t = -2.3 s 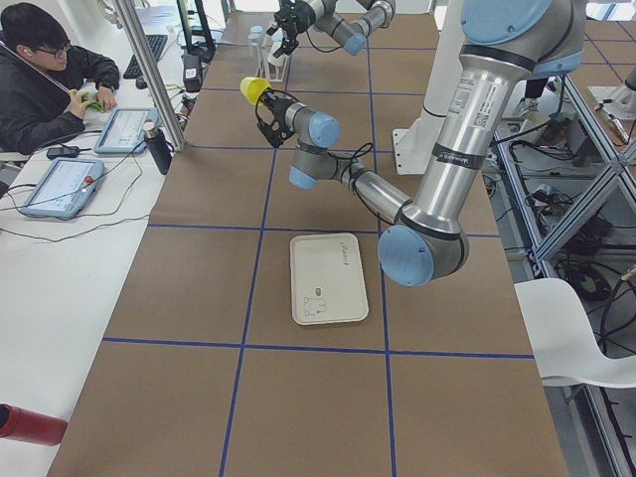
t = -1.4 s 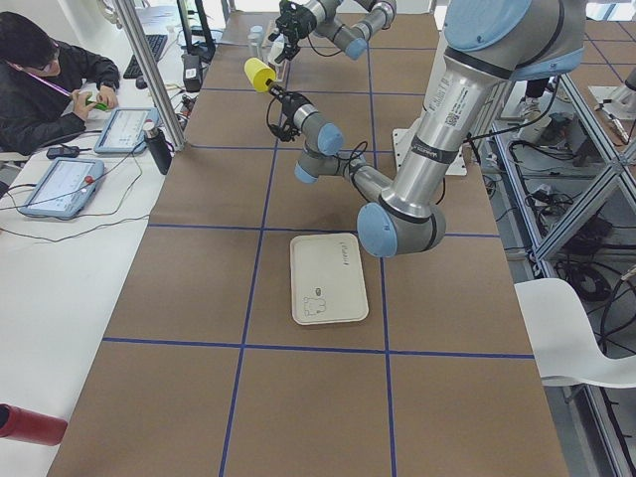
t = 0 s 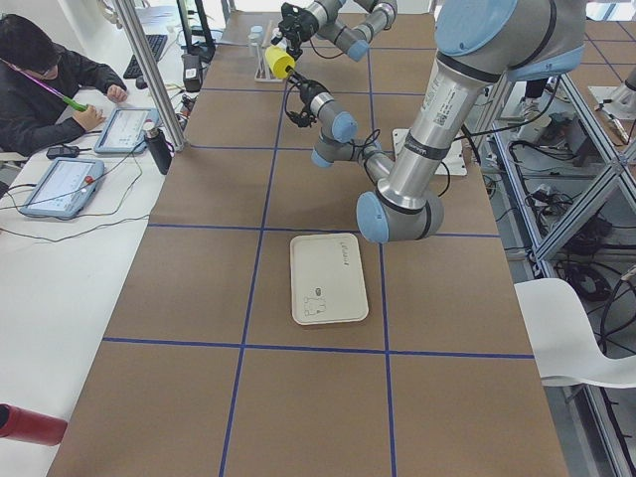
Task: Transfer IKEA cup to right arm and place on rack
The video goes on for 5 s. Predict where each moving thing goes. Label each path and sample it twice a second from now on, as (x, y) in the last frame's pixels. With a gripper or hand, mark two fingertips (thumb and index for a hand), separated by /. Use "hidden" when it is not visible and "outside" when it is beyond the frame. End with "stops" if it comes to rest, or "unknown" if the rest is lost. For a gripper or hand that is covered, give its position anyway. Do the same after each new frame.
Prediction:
yellow cup: (279, 62) (282, 60) (284, 59) (286, 58) (287, 57) (276, 46) (267, 39) (263, 44) (254, 36) (246, 26) (243, 26)
hand on the right: (110, 96)/(118, 100) (104, 99)/(111, 103) (99, 102)/(104, 107) (96, 104)/(101, 109) stops
robot's left gripper: (288, 68)/(288, 68) (291, 67)/(291, 67) (293, 65)/(292, 65) (294, 64)/(294, 64) (298, 69)/(289, 63) (302, 73)/(288, 62) (299, 80)/(287, 66) (292, 116)/(291, 93) (276, 141)/(282, 116) (257, 160)/(266, 135) (240, 179)/(253, 155)
robot's right gripper: (274, 46)/(279, 66) (274, 46)/(280, 66) (274, 46)/(280, 66) (273, 49)/(278, 65) (273, 50)/(277, 64) (267, 42)/(271, 57) (252, 27)/(256, 41) (251, 36)/(255, 44) (245, 37)/(249, 37) (235, 26)/(239, 20) (232, 25)/(235, 17)

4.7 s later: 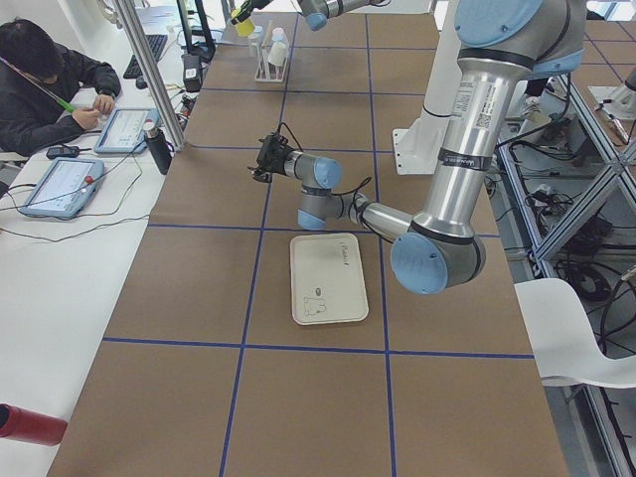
yellow cup: (242, 23) (243, 28) (245, 34) (248, 41) (251, 48) (253, 54) stops
robot's left gripper: (250, 166)/(261, 141) (233, 188)/(248, 165) (228, 219)/(245, 196) (230, 231)/(248, 207) (230, 232)/(248, 209) (231, 232)/(248, 209) (230, 232)/(248, 209) (226, 239)/(245, 216) (217, 269)/(239, 246) (216, 295)/(240, 272) (223, 312)/(249, 289)
robot's right gripper: (233, 23)/(237, 16) (232, 29)/(234, 21) (236, 35)/(239, 27) (243, 38)/(245, 31) (247, 42)/(248, 35) (249, 47)/(251, 38) (250, 39)/(251, 31) (254, 9)/(254, 3) (272, 1)/outside outside outside

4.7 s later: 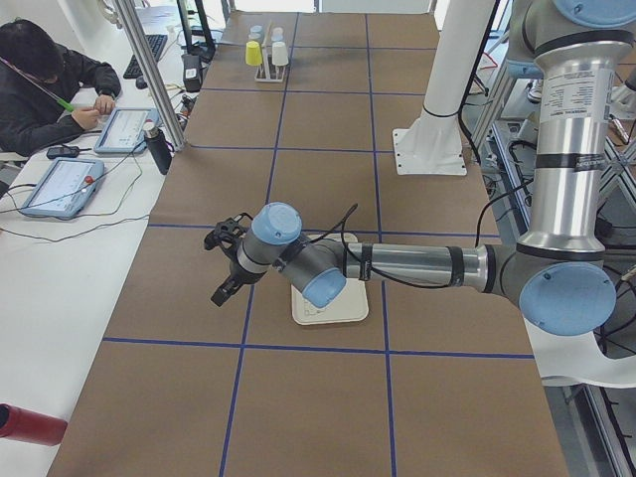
robot's left gripper: (220, 300)/(244, 277) (223, 321)/(250, 298) (232, 351)/(260, 324) (249, 364)/(273, 333) (256, 364)/(277, 332) (251, 351)/(271, 319) (251, 340)/(269, 307) (252, 340)/(269, 307) (253, 343)/(269, 309) (258, 338)/(270, 304) (263, 337)/(273, 302)
robot's right gripper: outside (299, 3)/outside (307, 14)/(305, 7) (309, 17)/(308, 11) (308, 14)/(308, 7) (307, 6)/outside (310, 5)/outside stops

